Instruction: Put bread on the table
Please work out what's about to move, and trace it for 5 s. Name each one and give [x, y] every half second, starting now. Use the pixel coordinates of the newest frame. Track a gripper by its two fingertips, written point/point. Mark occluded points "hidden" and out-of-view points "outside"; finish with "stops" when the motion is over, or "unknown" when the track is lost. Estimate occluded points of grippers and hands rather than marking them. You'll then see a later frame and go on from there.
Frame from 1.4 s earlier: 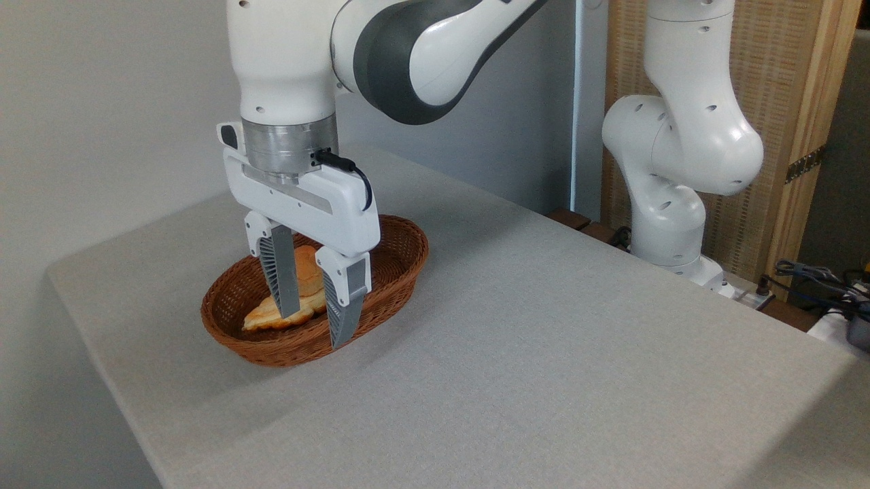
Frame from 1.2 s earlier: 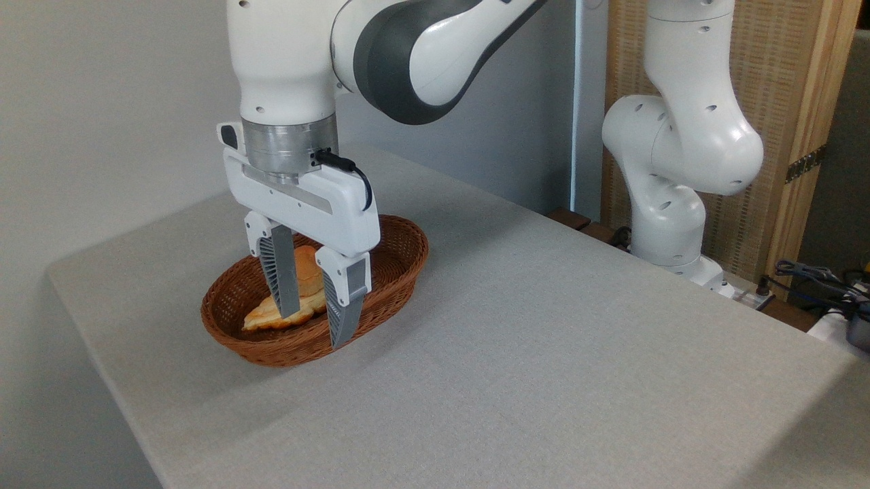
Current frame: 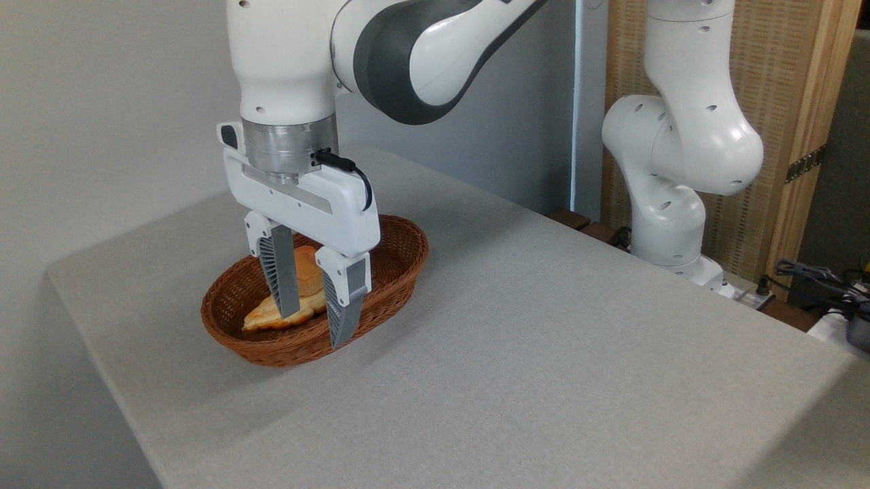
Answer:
small square bread loaf: [298, 272] [298, 272] [298, 272] [298, 272] [298, 272] [297, 271] [296, 270] [295, 269] [291, 267] [286, 265] [340, 296]
robot gripper: [288, 316]/[340, 346] [288, 316]/[340, 346] [288, 316]/[340, 346] [280, 297]/[326, 330] [266, 258]/[302, 291] [274, 255]/[305, 288] [279, 259]/[308, 293] [280, 261]/[306, 290] [280, 263]/[297, 279] [273, 259]/[293, 277] [320, 290]/[348, 312]

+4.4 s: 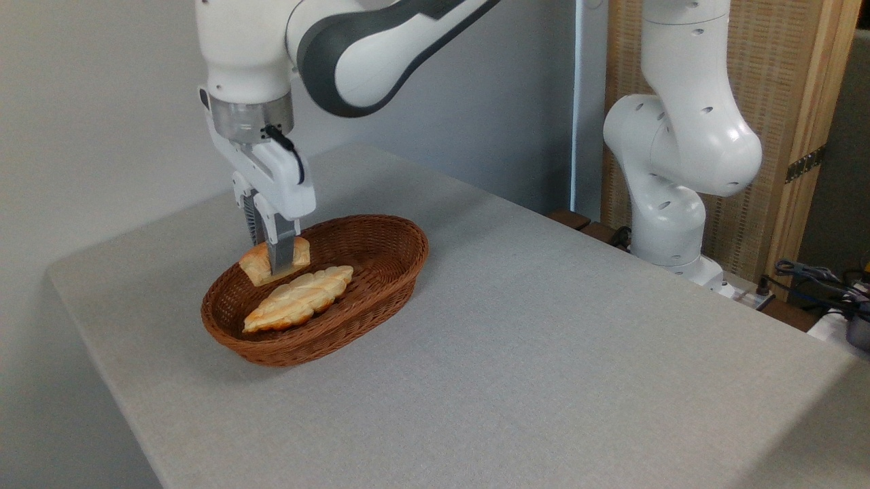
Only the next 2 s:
small square bread loaf: [275, 259] [330, 285] [377, 341] [384, 367] [390, 387]
robot gripper: [264, 254]/[281, 272] [311, 278]/[339, 300] [356, 334]/[385, 357] [357, 348]/[398, 377] [357, 359]/[408, 393]

